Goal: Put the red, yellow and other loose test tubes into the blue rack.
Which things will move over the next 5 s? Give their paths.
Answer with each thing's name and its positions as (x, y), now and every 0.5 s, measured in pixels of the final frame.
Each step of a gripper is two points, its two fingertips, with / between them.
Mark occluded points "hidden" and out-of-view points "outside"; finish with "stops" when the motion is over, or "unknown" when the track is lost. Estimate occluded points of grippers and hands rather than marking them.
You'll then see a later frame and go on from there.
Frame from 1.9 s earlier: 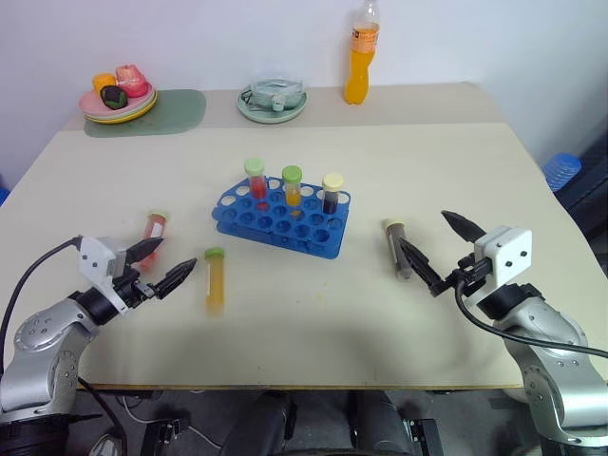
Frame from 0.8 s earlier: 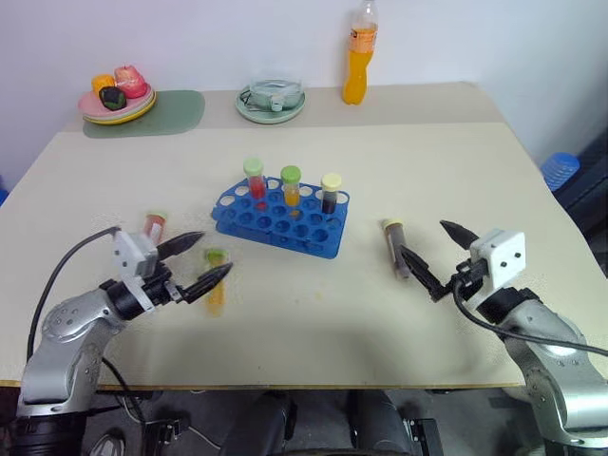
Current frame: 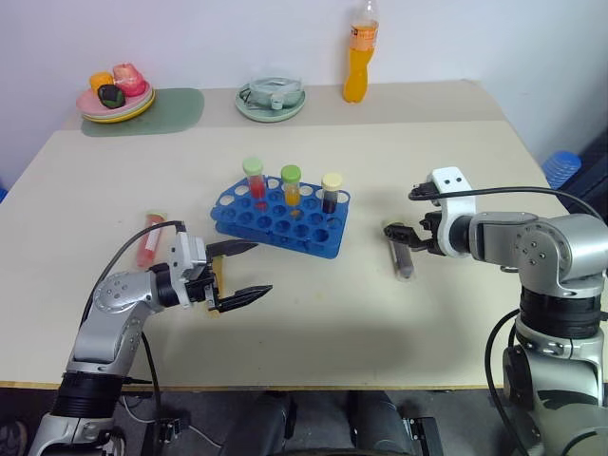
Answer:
dark test tube with cream cap: (397, 249) (397, 249) (400, 252) (388, 244) (339, 193) (312, 197) (302, 208) (303, 216) (312, 217) (314, 220) (316, 224)
yellow test tube with green cap: (215, 281) (215, 281) (215, 281) (212, 283) (211, 283) (204, 286) (202, 287) (202, 287) (202, 287) (206, 285) (209, 283)
red test tube with pale green cap: (151, 240) (148, 240) (152, 239) (148, 241) (146, 242) (136, 246) (134, 247) (134, 247) (136, 245) hidden hidden
left gripper: (258, 244)/(273, 286) (275, 250)/(287, 294) (275, 250)/(288, 294) (268, 240)/(285, 280) (256, 232)/(275, 265) (246, 226)/(267, 257) (240, 225)/(261, 259) (240, 224)/(262, 258) (240, 220)/(262, 252) (218, 226)/(247, 245) (195, 232)/(232, 238)
right gripper: (384, 230)/(409, 231) (376, 235)/(405, 233) (386, 243)/(405, 234) (372, 239)/(388, 225) (323, 184)/(345, 172) (297, 188)/(318, 178) (287, 199)/(308, 191) (286, 210)/(309, 193) (306, 234)/(339, 203) (323, 244)/(352, 210) (340, 254)/(364, 216)

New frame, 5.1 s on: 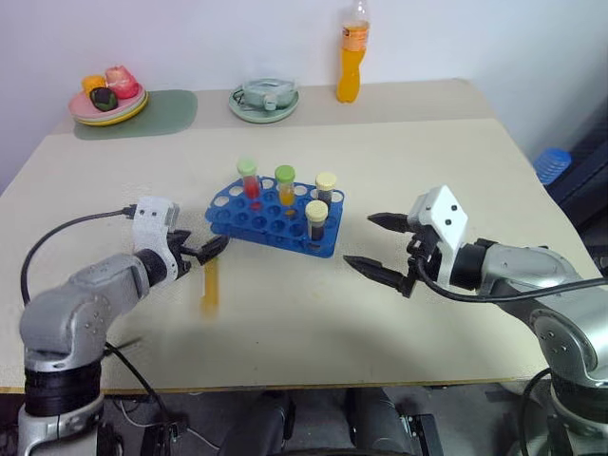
yellow test tube with green cap: (210, 283) (214, 284) (214, 284) (214, 284) (199, 279) (221, 186) (281, 197) (287, 200) (288, 206) (285, 211) (281, 216)
left gripper: (191, 233)/(229, 237) (210, 259)/(225, 266) (213, 267)/(224, 276) (211, 260)/(221, 269) (199, 257)/(214, 268) (215, 161)/(238, 168) (274, 177)/(298, 186) (282, 182)/(303, 190) (272, 185)/(295, 193) (214, 177)/(242, 181) (157, 169)/(190, 170)
right gripper: (343, 256)/(367, 218) (338, 269)/(355, 223) (336, 289)/(345, 233) (336, 290)/(345, 234) (337, 287)/(346, 232) (340, 282)/(351, 229) (360, 278)/(378, 229) (368, 277)/(391, 231) (368, 273)/(392, 229) (360, 270)/(383, 227) (352, 268)/(374, 225)

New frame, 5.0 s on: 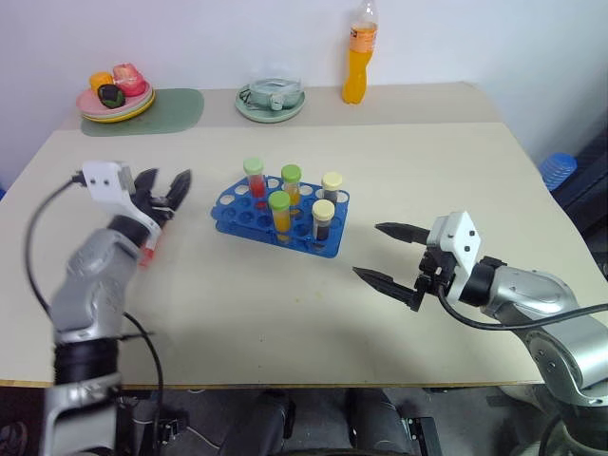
red test tube with pale green cap: (151, 239) (147, 239) (146, 241) (152, 228) (177, 167) (234, 176) (238, 186) (242, 197) (241, 206) stops
left gripper: (157, 169)/(190, 170) (150, 196)/(176, 204) (147, 213)/(168, 224) (150, 208)/(165, 215) (170, 149)/(193, 155) (223, 159)/(248, 165) (228, 169)/(255, 182) (233, 180)/(263, 198) (230, 192)/(268, 217) (226, 209)/(257, 236) (219, 216)/(247, 243)
right gripper: (352, 268)/(374, 225) (341, 280)/(357, 231) (334, 286)/(347, 234) (336, 285)/(352, 235) (340, 279)/(356, 229) (356, 277)/(375, 230) (356, 276)/(377, 228) (356, 274)/(378, 227) (361, 273)/(384, 229) (381, 264)/(413, 231) (398, 263)/(435, 237)

